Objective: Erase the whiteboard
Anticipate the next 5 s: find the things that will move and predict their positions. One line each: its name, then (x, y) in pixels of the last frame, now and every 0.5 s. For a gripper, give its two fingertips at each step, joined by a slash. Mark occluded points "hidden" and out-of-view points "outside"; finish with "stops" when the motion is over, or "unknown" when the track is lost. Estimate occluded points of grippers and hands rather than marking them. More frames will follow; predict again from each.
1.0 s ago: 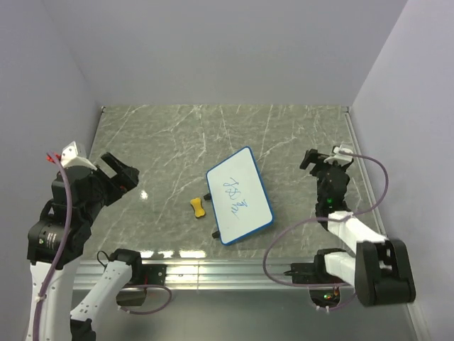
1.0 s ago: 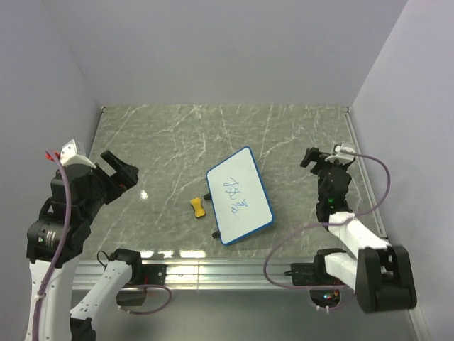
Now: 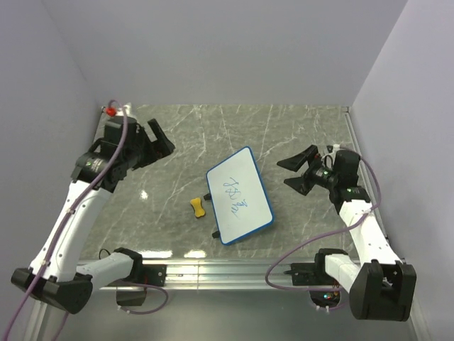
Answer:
yellow bone-shaped eraser: (198, 207) (198, 207) (198, 207) (198, 207) (198, 207) (198, 207) (197, 207) (203, 201) (223, 187) (239, 206) (233, 203)
robot's left gripper: (150, 157)/(173, 146) (162, 177)/(185, 169) (167, 181)/(190, 176) (177, 154)/(201, 146) (173, 198)/(197, 192) (182, 207)/(205, 202) (188, 213)/(201, 211) (192, 208)/(199, 206) (217, 192)/(223, 192) (237, 213)/(243, 214) (224, 210)/(230, 209)
robot's right gripper: (279, 162)/(284, 179) (279, 159)/(287, 176) (261, 170)/(279, 181) (277, 150)/(293, 164) (262, 168)/(277, 176) (252, 177)/(257, 179) stops

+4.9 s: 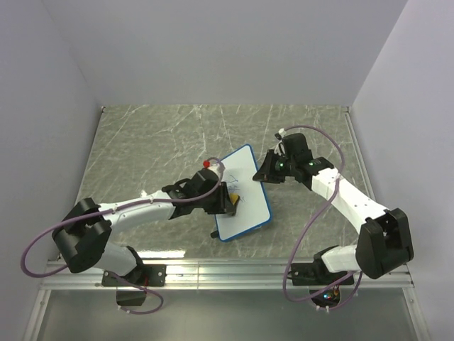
yellow bone-shaped eraser: (233, 203) (231, 203) (252, 193) (225, 187) (233, 197) (237, 185) (232, 175) (219, 180) (206, 177) (196, 186) (189, 206)
robot's left gripper: (228, 210)/(234, 210) (226, 210)/(233, 210) (247, 199)/(253, 200) (216, 193)/(222, 192) (232, 208)/(239, 209) (230, 194)/(237, 194) (228, 182)/(235, 183) (219, 188)/(225, 188) (224, 179)/(231, 178) (181, 210)/(188, 208) (171, 214)/(195, 208)
robot's right gripper: (254, 179)/(256, 179) (255, 180)/(256, 180) (255, 182)/(257, 182) (257, 184)/(258, 184) (257, 185)/(258, 185) (256, 185)/(257, 185) (257, 185)/(258, 186) (256, 185)/(257, 185) (254, 182)/(255, 182) (253, 181)/(257, 182) (250, 184)/(269, 188)

